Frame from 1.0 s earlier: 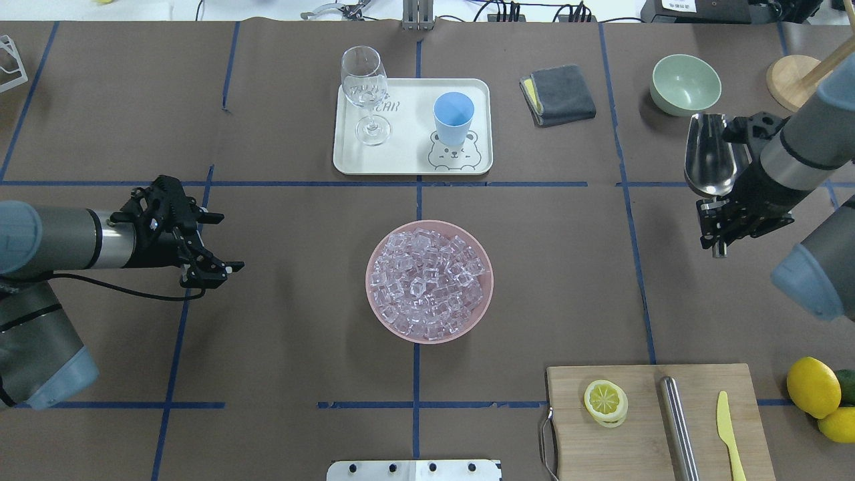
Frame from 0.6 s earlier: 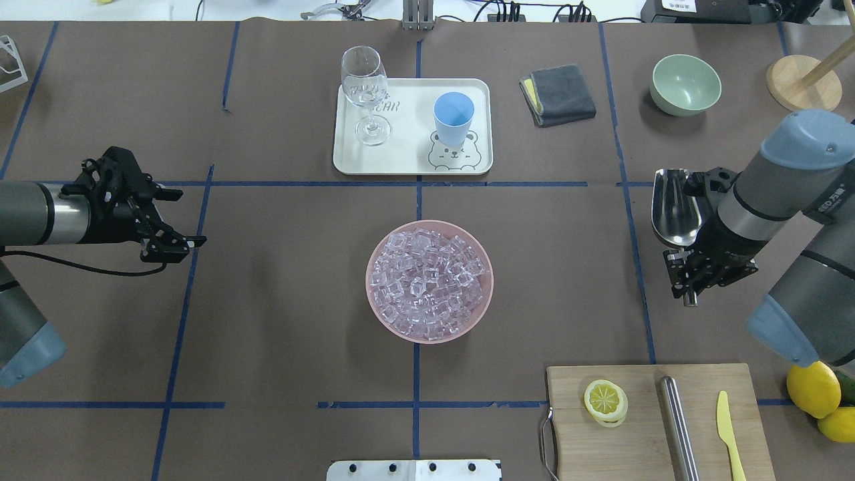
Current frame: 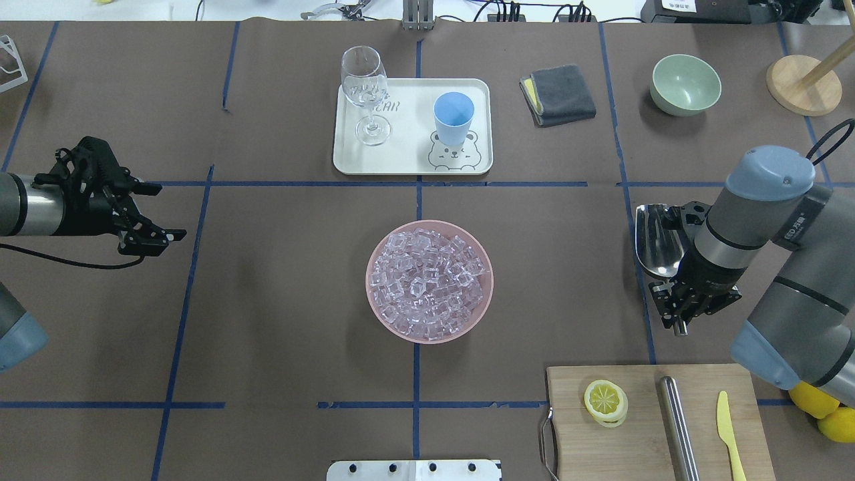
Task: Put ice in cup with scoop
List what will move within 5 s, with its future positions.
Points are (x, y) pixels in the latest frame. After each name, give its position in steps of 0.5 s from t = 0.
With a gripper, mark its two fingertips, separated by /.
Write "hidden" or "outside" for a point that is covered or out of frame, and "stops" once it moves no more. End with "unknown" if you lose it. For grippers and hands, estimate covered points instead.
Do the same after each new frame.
robot's left gripper: (164, 196)/(186, 237) (158, 192)/(181, 233) (145, 181)/(170, 221) (60, 144)/(95, 178) outside outside outside outside outside stops
robot's right gripper: (665, 325)/(676, 325) (656, 328)/(680, 328) (646, 311)/(697, 312) (689, 252)/(743, 259) (760, 225)/(815, 229) (819, 222)/outside (853, 210)/outside (854, 202)/outside (847, 193)/outside (841, 187)/outside (842, 188)/outside

